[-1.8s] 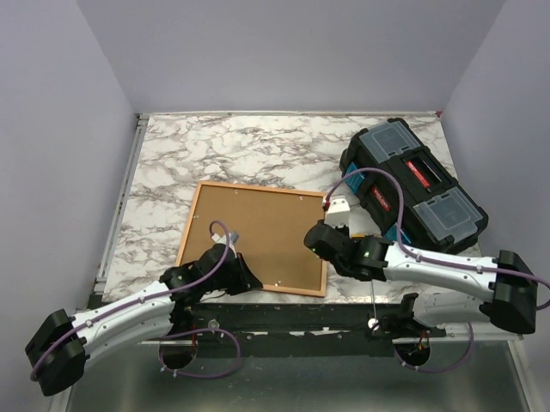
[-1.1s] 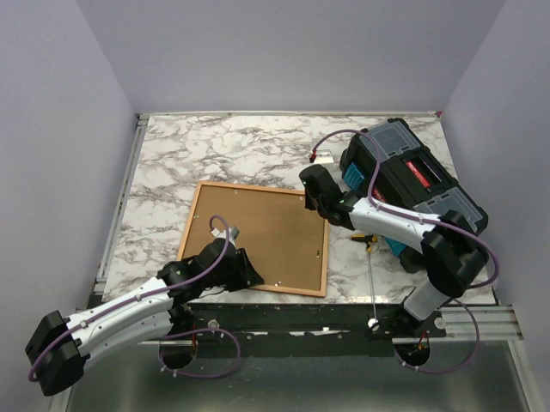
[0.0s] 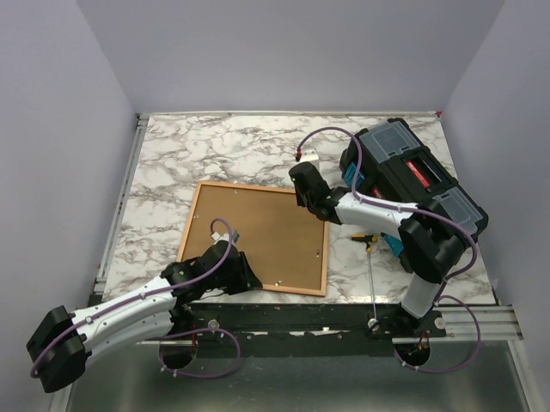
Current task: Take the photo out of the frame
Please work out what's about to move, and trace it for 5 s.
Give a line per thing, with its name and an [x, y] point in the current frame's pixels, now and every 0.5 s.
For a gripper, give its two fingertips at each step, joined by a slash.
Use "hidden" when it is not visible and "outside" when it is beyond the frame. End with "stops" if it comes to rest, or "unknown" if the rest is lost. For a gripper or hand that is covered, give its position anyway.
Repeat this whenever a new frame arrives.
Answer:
small black and green screwdriver: hidden hidden hidden hidden [295, 203] [271, 195] [251, 188] [249, 186] [251, 185] [267, 185] [283, 186]
robot's left gripper: [254, 286]/[260, 284] [254, 285]/[261, 283] [246, 283]/[264, 277] [234, 297]/[255, 276] [216, 265]/[236, 242] [177, 229]/[192, 204] [175, 221]/[187, 198] [178, 221]/[190, 199] [179, 222]/[190, 199] [178, 222]/[191, 200] [186, 225]/[207, 204]
robot's right gripper: [302, 192]/[306, 191] [295, 193]/[299, 192] [300, 187]/[305, 185] [316, 191]/[321, 190] [299, 200]/[303, 199] [258, 191]/[261, 191] [247, 189]/[251, 189] [246, 185]/[250, 185] [243, 185]/[246, 185] [242, 187]/[246, 187] [277, 179]/[281, 178]

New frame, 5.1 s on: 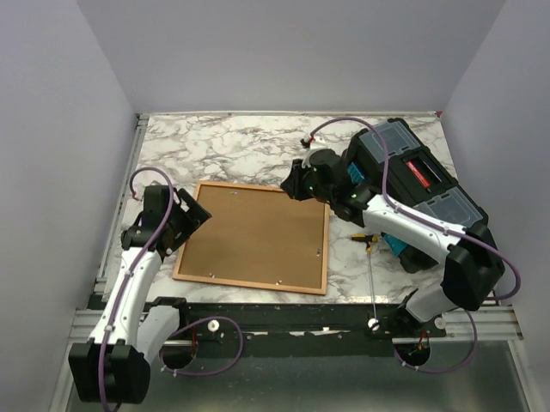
small black and green screwdriver: [286, 186] [246, 208] [204, 205] [204, 206] [203, 209] [202, 214] [201, 220] [200, 223] [201, 225] [225, 223] [288, 214]
robot's left gripper: [187, 235]/[208, 214] [173, 242]/[191, 219] [174, 236]/[187, 212] [176, 237]/[188, 214] [177, 237]/[189, 213] [178, 237]/[189, 213] [179, 236]/[190, 213] [181, 234]/[190, 214] [182, 234]/[191, 214] [177, 234]/[189, 213] [218, 259]/[240, 241]
robot's right gripper: [282, 186]/[286, 186] [242, 208]/[245, 207] [203, 204]/[207, 203] [204, 206]/[208, 205] [202, 208]/[206, 207] [202, 211]/[205, 209] [199, 221]/[203, 219] [198, 225]/[202, 223] [200, 227]/[203, 225] [212, 231]/[215, 229] [295, 206]/[300, 204]

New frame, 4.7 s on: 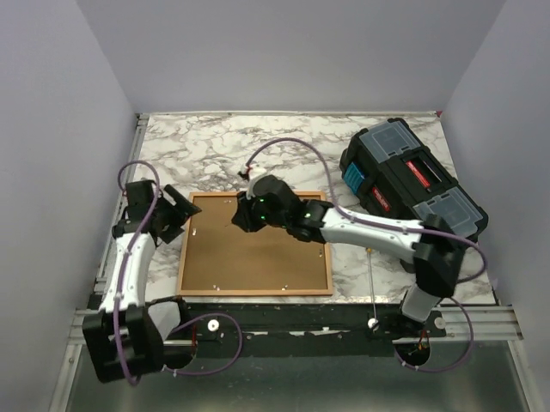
wooden picture frame: [256, 243] [256, 243] [256, 243] [257, 244] [258, 243] [261, 237] [264, 231] stops
small black and green screwdriver: [236, 221] [323, 209] [326, 212] [326, 214] [325, 217] [324, 220] [322, 222] [320, 225] [308, 235] [274, 267] hidden
robot's left gripper: [183, 229]/[199, 209] [235, 286]/[261, 269] [248, 307]/[265, 288] [247, 305]/[257, 284] [246, 295]/[250, 287] [234, 275]/[238, 269] [226, 257]/[232, 254] [207, 251]/[228, 242] [210, 265]/[229, 251] [216, 256]/[225, 248] [219, 252]/[222, 250]
robot's right gripper: [235, 219]/[239, 217] [321, 205]/[326, 204] [327, 212]/[332, 211] [326, 213]/[331, 211] [324, 214]/[329, 213] [324, 215]/[328, 214] [322, 218]/[327, 217] [319, 222]/[323, 221] [309, 228]/[313, 227] [266, 269]/[270, 267] [249, 270]/[253, 267]

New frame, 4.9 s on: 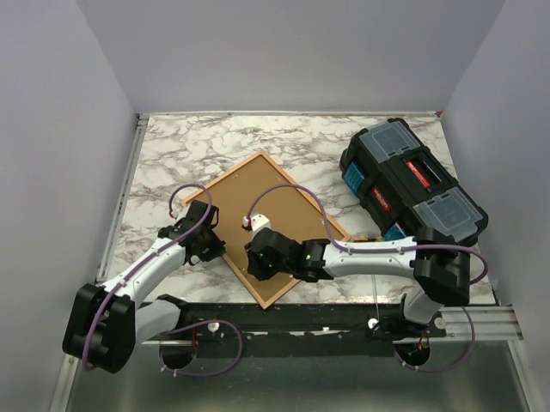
small black and green screwdriver: hidden hidden hidden hidden hidden hidden hidden hidden [262, 242] [286, 241] [295, 242]
robot's left gripper: [219, 252]/[222, 250] [220, 252]/[222, 250] [220, 252]/[222, 250] [220, 252]/[222, 250] [219, 252]/[222, 250] [219, 252]/[222, 250] [219, 252]/[222, 250] [219, 252]/[222, 250] [210, 260]/[224, 248] [218, 251]/[221, 249] [205, 237]/[206, 236]
robot's right gripper: [250, 269]/[253, 267] [244, 265]/[248, 262] [238, 258]/[242, 255] [239, 255]/[243, 252] [246, 261]/[250, 259] [245, 264]/[249, 262] [243, 261]/[247, 258] [244, 258]/[248, 255] [261, 239]/[266, 236] [285, 237]/[289, 235] [294, 240]/[299, 238]

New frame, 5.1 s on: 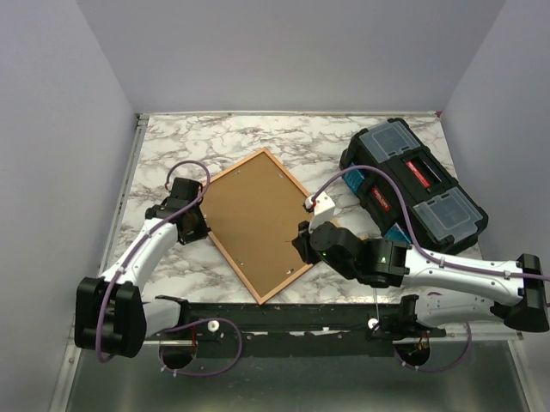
small black and green screwdriver: [297, 242] [299, 240] [300, 239] [300, 239] [296, 241] [282, 237] [246, 206] [218, 192] [214, 193] [213, 195] [216, 200]
robot's left gripper: [203, 236]/[205, 235] [224, 276]/[245, 261] [236, 285]/[249, 275] [230, 269]/[232, 268] [220, 269]/[222, 268] [201, 245]/[223, 233] [187, 210]/[200, 195] [182, 202]/[194, 187] stops
robot's right gripper: [295, 240]/[299, 238] [298, 237]/[302, 235] [297, 238]/[302, 236] [297, 238]/[302, 236] [298, 238]/[302, 235] [282, 237]/[287, 235] [240, 205]/[244, 204] [215, 189]/[219, 189] [212, 193]/[216, 193] [212, 196]/[215, 195] [213, 201]/[217, 200]

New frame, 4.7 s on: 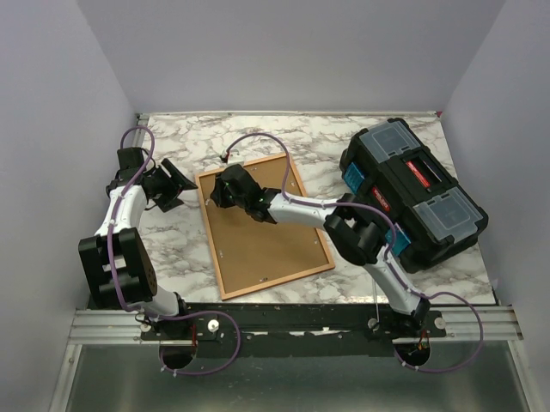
small black and green screwdriver: [214, 197] [217, 202] [229, 203] hidden hidden hidden hidden hidden [343, 245] [333, 243] [330, 242]
robot's left gripper: [183, 200]/[195, 186] [182, 200]/[195, 186] [182, 200]/[195, 186] [188, 199]/[202, 185] [195, 196]/[209, 183] stops
robot's right gripper: [212, 198]/[216, 197] [214, 201]/[218, 200] [226, 205]/[230, 204] [310, 218]/[314, 217] [351, 224]/[356, 224] [340, 213]/[344, 214] [346, 214]/[350, 216] [345, 216]/[352, 220] [345, 219]/[360, 228] [337, 221]/[353, 227] [327, 232]/[335, 231]

